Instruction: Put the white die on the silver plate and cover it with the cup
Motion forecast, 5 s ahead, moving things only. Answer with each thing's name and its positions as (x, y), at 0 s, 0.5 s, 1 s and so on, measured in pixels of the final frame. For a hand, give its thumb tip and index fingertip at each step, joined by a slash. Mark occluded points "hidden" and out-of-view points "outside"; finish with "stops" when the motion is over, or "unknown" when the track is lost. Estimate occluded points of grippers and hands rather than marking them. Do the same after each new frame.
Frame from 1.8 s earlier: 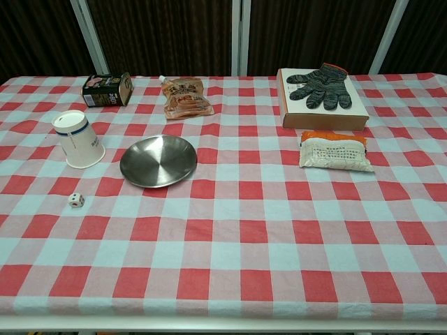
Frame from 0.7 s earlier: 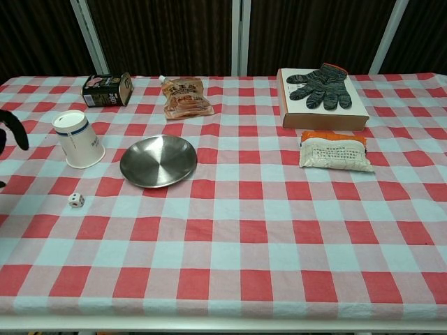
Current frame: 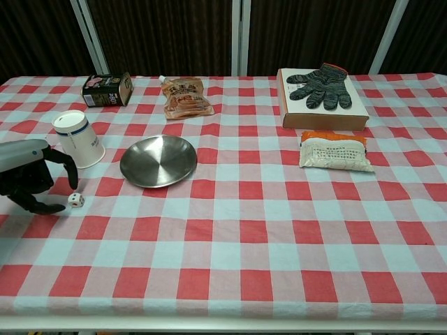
white die: (76, 200) (77, 202) (118, 178) (158, 160) (185, 161) (184, 161) (184, 161) (184, 161) (184, 161) (184, 161) hidden
white paper cup: (79, 140) (79, 140) (79, 140) (79, 140) (79, 140) (79, 140) (79, 140) (81, 139) (112, 139) (161, 142) (166, 145)
five-fingered robot hand: (64, 207)/(74, 188) (76, 206)/(80, 195) (118, 183)/(122, 171) (148, 161)/(154, 143) (114, 139)/(127, 103) (56, 125)/(57, 92) (75, 143)/(73, 110) (87, 140)/(87, 112) (120, 137)/(122, 110) (170, 141)/(173, 111) (177, 145)/(177, 116)

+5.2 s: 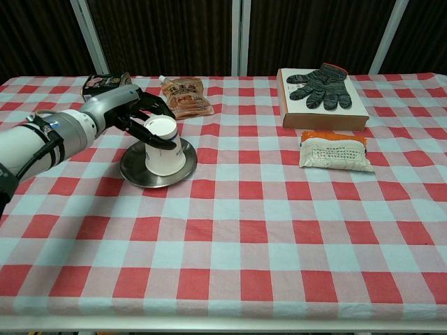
white paper cup: (164, 146) (149, 141) (144, 138) (154, 148) (157, 153) (155, 152) (153, 150) (154, 151) (143, 140) (151, 148) (138, 133)
silver plate: (159, 162) (156, 160) (156, 159) (156, 160) (156, 161) (155, 160) (151, 157) (151, 158) (149, 154) (153, 157) (153, 157)
five-fingered robot hand: (175, 146)/(175, 118) (159, 137)/(158, 114) (153, 135)/(151, 110) (165, 147)/(164, 119) (169, 153)/(169, 124) (168, 152)/(168, 123) (168, 152)/(168, 122) (169, 151)/(169, 123) (157, 139)/(154, 113) (168, 149)/(168, 121) (150, 130)/(148, 105)

